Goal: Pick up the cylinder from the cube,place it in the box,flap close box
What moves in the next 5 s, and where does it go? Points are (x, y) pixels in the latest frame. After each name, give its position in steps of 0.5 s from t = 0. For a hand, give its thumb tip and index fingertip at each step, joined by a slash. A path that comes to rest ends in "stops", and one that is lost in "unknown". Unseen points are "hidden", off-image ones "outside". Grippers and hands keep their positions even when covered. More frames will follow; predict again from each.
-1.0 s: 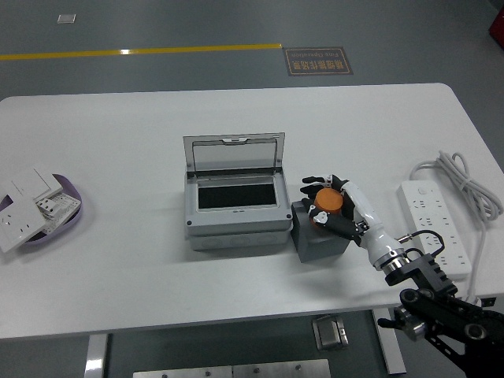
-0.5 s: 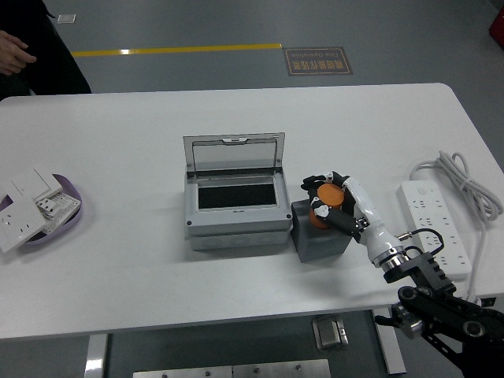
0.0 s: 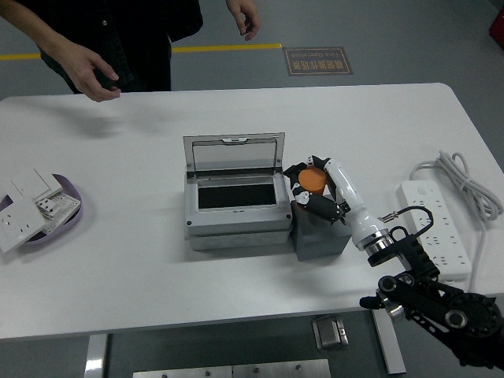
orange cylinder: (310, 189) (275, 170) (258, 182) (252, 195) (248, 194) (243, 194) stops
tinted transparent box lid: (234, 154) (234, 154) (234, 154) (234, 154) (234, 154) (234, 154) (234, 156) (235, 157) (235, 166) (237, 181) (237, 187)
white and black robot hand: (292, 177)/(284, 172) (250, 167)/(241, 161) (234, 186)/(225, 178) (228, 207)/(216, 187) (223, 206)/(209, 177) (207, 201)/(204, 155) (208, 161)/(211, 113) (232, 146)/(232, 115) (227, 169)/(223, 145) (229, 191)/(224, 166) (236, 191)/(231, 169)
human hand on the left: (117, 78)/(120, 93) (192, 131)/(175, 171) (205, 137)/(184, 174) (206, 137)/(185, 174) (206, 137)/(185, 174) (207, 137)/(185, 174) (208, 138)/(184, 175) (208, 138)/(184, 176) (209, 140)/(185, 176) (161, 106)/(149, 142) (139, 90)/(151, 95)
human hand on the right: (243, 32)/(247, 39) (255, 124)/(290, 141) (259, 135)/(289, 158) (258, 135)/(285, 170) (259, 135)/(285, 170) (259, 135)/(286, 167) (258, 135)/(287, 170) (259, 135)/(286, 172) (262, 134)/(291, 162) (255, 135)/(290, 153) outside

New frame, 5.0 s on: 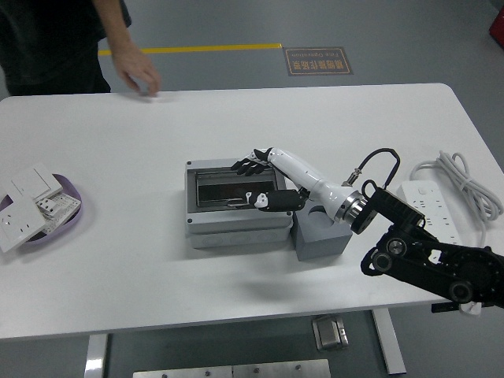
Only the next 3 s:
white and black robot hand: (236, 191)/(231, 169) (288, 146)/(287, 124) (357, 124)/(358, 108) (367, 121)/(371, 103) (370, 120)/(374, 102) (372, 117)/(378, 96) (364, 125)/(372, 102)

